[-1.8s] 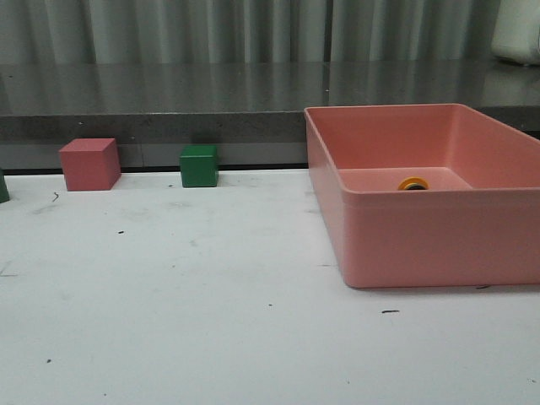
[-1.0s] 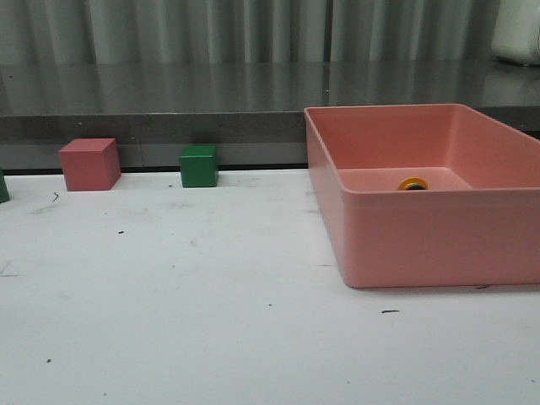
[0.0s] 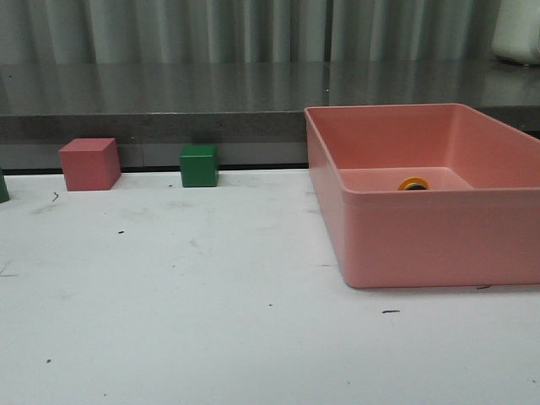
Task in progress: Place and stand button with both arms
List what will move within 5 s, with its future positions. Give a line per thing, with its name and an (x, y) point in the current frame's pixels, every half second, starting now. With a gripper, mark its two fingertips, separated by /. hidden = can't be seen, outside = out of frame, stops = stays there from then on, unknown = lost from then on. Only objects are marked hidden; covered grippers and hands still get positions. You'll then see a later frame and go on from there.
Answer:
yellow-capped push button: (420, 205) (420, 205) (420, 205) (420, 205) (420, 205) (420, 205) (426, 181) (376, 101) (191, 100) (131, 216) (159, 247)
robot's right gripper: outside outside outside (505, 13)/outside (413, 130)/(461, 136) (397, 197)/(441, 202) (404, 206)/(435, 210) (388, 71)/(421, 77) (108, 93)/(153, 104) (117, 222)/(156, 226) (138, 252)/(175, 256)

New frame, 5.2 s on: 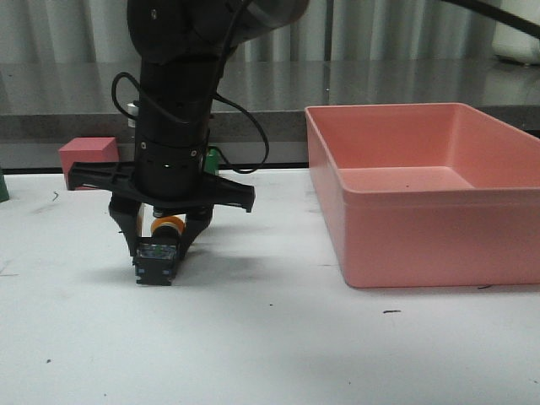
robot's left gripper: outside outside outside outside outside outside outside outside (61, 141)/(138, 135) (121, 226)/(189, 227) (137, 251)/(201, 252)
robot's right gripper: (137, 252)/(175, 256) (102, 154)/(157, 165) (150, 50)/(151, 50) outside outside outside stops

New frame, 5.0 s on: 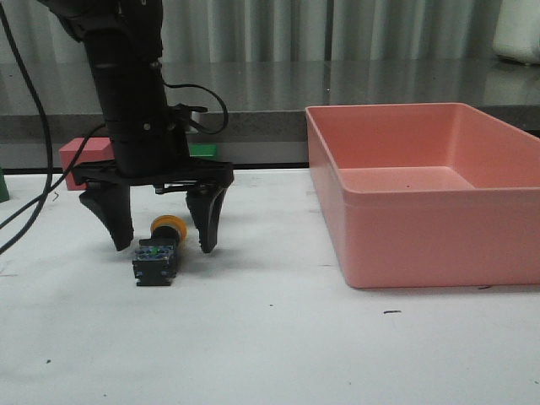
yellow-capped push button: (159, 251) (159, 251) (132, 196) (105, 141) (91, 131) (97, 193) (101, 232) (102, 234) (102, 241) (97, 246) (94, 248)
robot's left gripper: (137, 250)/(201, 252) (152, 260)/(184, 261) (153, 224)/(179, 226) (128, 116)/(155, 116) (81, 113)/(108, 113) (100, 169)/(127, 174) (108, 224)/(133, 230) (108, 233)/(133, 239) (108, 237)/(134, 244) (98, 227)/(142, 238) (74, 62)/(125, 66)

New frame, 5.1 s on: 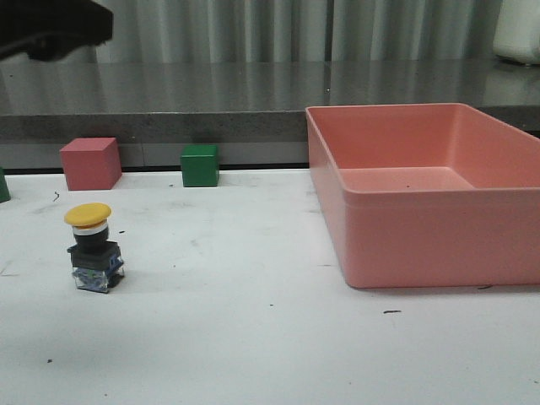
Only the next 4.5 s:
robot's left gripper: (49, 23)/(102, 23) outside stops

